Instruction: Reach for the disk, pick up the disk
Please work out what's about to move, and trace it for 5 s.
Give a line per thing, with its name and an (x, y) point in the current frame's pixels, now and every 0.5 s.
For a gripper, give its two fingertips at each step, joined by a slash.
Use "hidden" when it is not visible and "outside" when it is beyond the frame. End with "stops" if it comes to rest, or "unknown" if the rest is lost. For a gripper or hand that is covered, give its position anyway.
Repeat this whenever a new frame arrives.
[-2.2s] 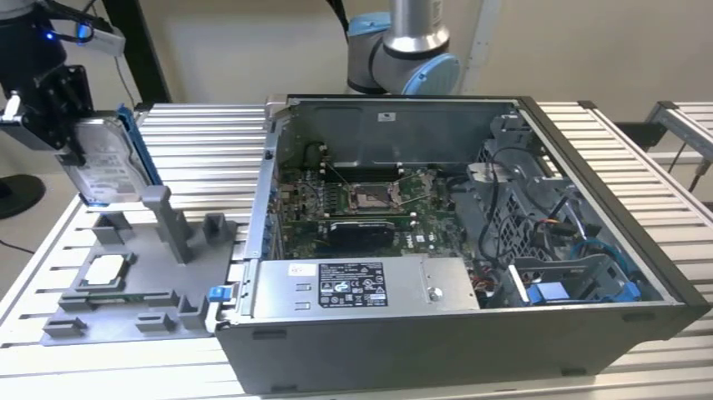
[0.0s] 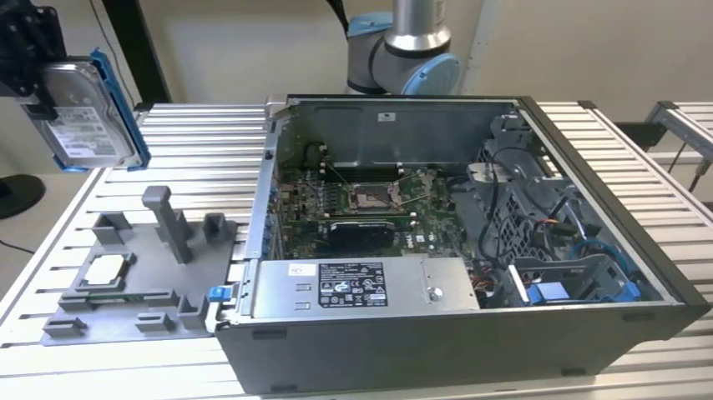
hard disk in blue caddy: (86, 112) (79, 99) (74, 87) (68, 75) (61, 62) (55, 48) (53, 46) (52, 46) (52, 46) (61, 46) (74, 46)
black robot gripper: (43, 118)/(55, 109) (35, 103)/(46, 96) (27, 91)/(39, 84) (20, 78)/(32, 71) (12, 64)/(25, 58) (3, 51)/(16, 44) (0, 48)/(14, 41) (0, 48)/(14, 41) (1, 48)/(14, 41) (9, 48)/(22, 41) (22, 48)/(34, 41)

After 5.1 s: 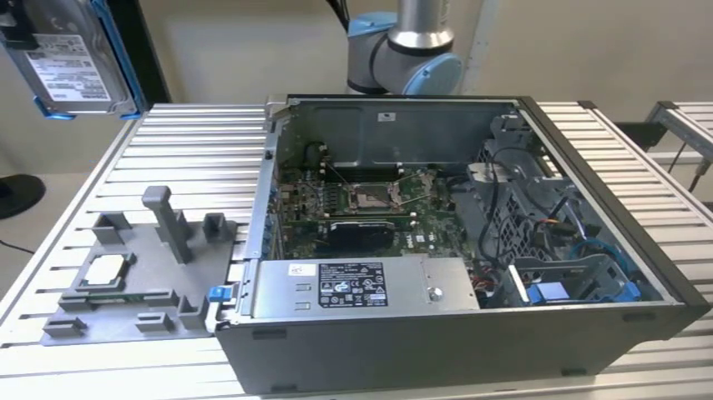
hard disk in blue caddy: (77, 46) (90, 46) (105, 46) (119, 46) (135, 46) (152, 46) (170, 46) (188, 46) (206, 46) (224, 46) (244, 46)
black robot gripper: (25, 48)/(37, 41) (39, 48)/(51, 41) (54, 48)/(66, 41) (70, 48)/(80, 41) (86, 48)/(96, 41) (105, 48)/(115, 41) (125, 48)/(134, 41) (145, 48)/(153, 41) (166, 48)/(173, 41) (186, 48)/(193, 41) (209, 48)/(215, 41)

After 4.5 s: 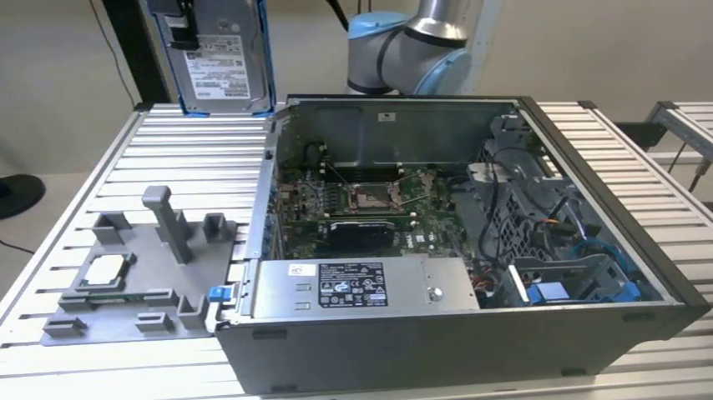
hard disk in blue caddy: (224, 46) (244, 46) (265, 46) (285, 46) (306, 46) (323, 46) (341, 46) (361, 46) (381, 46) (400, 46) (419, 46)
black robot gripper: (186, 48)/(193, 41) (209, 48)/(215, 41) (233, 48)/(237, 41) (256, 48)/(260, 41) (279, 48)/(282, 41) (297, 48)/(300, 41) (316, 48)/(318, 41) (338, 48)/(339, 41) (359, 48)/(359, 41) (380, 48)/(379, 41) (400, 48)/(399, 41)

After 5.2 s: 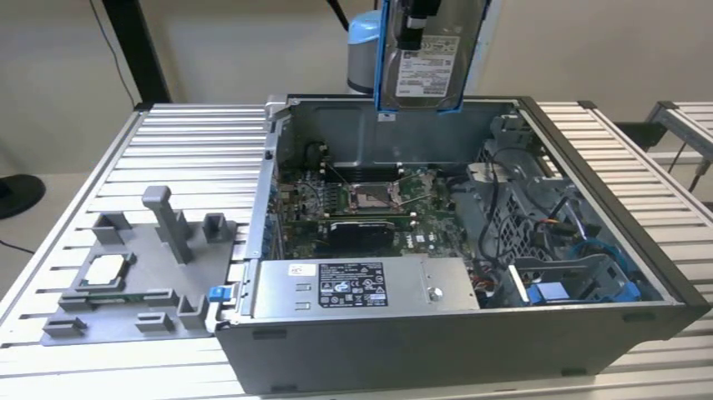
hard disk in blue caddy: (427, 46) (445, 46) (463, 46) (481, 46) (497, 46) (513, 46) (525, 46) stops
black robot gripper: (409, 48)/(407, 41) (428, 48)/(425, 41) (447, 48)/(443, 41) (466, 49)/(461, 41) (483, 49)/(478, 41) (500, 49)/(494, 41) (513, 49)/(507, 41) stops

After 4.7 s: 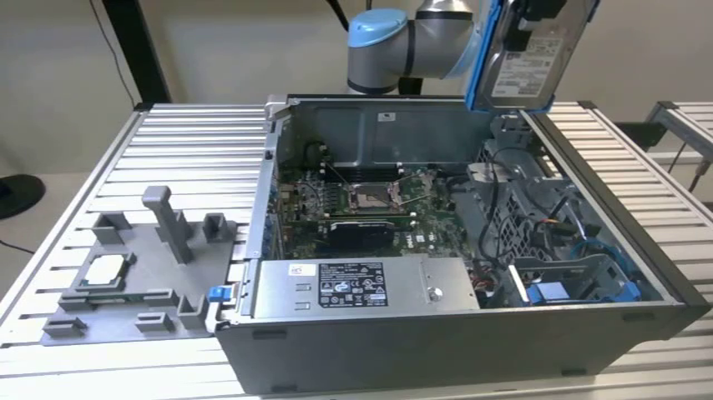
hard disk in blue caddy: (527, 47) (530, 49) (533, 52) (536, 55) (540, 58) (545, 63) (550, 67) (554, 71) (559, 75) (565, 80) (570, 84)
black robot gripper: (515, 50)/(509, 42) (517, 53)/(512, 45) (520, 56)/(514, 48) (523, 58)/(517, 51) (526, 62)/(520, 54) (531, 66)/(524, 57) (535, 70)/(529, 62) (539, 74)/(533, 66) (544, 79)/(537, 70) (549, 84)/(541, 74) (554, 89)/(546, 79)

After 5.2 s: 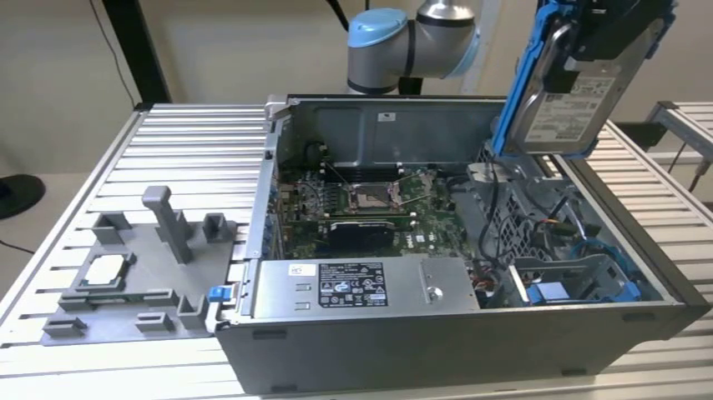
hard disk in blue caddy: (572, 86) (578, 90) (583, 95) (590, 100) (597, 107) (604, 114) (612, 121) (621, 128) (630, 136) (640, 145) (647, 151)
black robot gripper: (556, 91)/(548, 81) (562, 97)/(554, 86) (568, 102)/(559, 91) (574, 108)/(565, 97) (581, 115)/(571, 104) (589, 123)/(579, 110) (597, 131)/(586, 118) (607, 140)/(596, 126) (619, 149)/(607, 135) (630, 158)/(617, 143) (639, 166)/(626, 150)

